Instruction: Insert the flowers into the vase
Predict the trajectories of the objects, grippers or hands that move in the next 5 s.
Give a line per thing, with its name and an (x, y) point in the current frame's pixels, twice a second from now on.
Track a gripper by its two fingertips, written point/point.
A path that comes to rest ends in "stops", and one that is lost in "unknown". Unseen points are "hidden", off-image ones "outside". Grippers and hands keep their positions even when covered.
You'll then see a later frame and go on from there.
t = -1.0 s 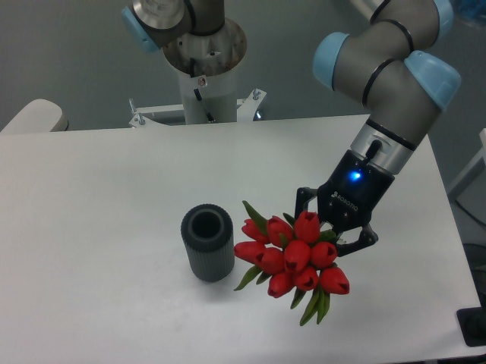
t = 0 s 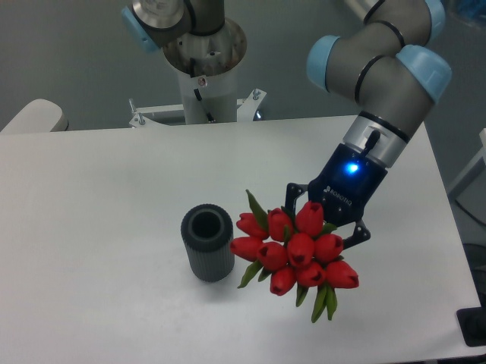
red tulip bouquet: (294, 252) (293, 228) (251, 180) (229, 166) (208, 152) (189, 142) (189, 156) (190, 172) (193, 186) (199, 193) (203, 205)
gripper: (300, 266)/(290, 259) (291, 255)/(280, 248) (245, 230)/(235, 220) (219, 200)/(209, 190) (196, 185)/(187, 176) (190, 187)/(182, 178) (184, 192)/(175, 183) (190, 214)/(183, 206) (194, 219)/(186, 210) (209, 228)/(192, 209) (217, 234)/(191, 206)

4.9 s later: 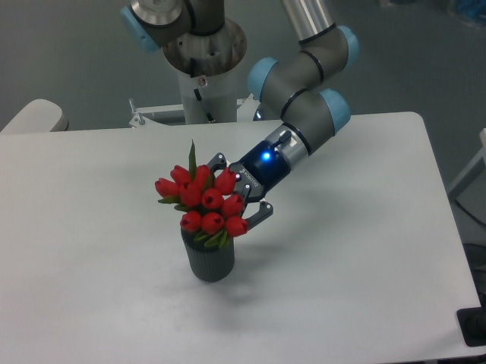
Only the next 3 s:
red tulip bouquet: (204, 204) (199, 207) (199, 214) stops
gripper: (216, 234)/(191, 206) (221, 237)/(191, 203) (225, 234)/(194, 200) (251, 228)/(217, 197) (316, 231)/(274, 205) (410, 236)/(357, 217) (442, 234)/(394, 210)

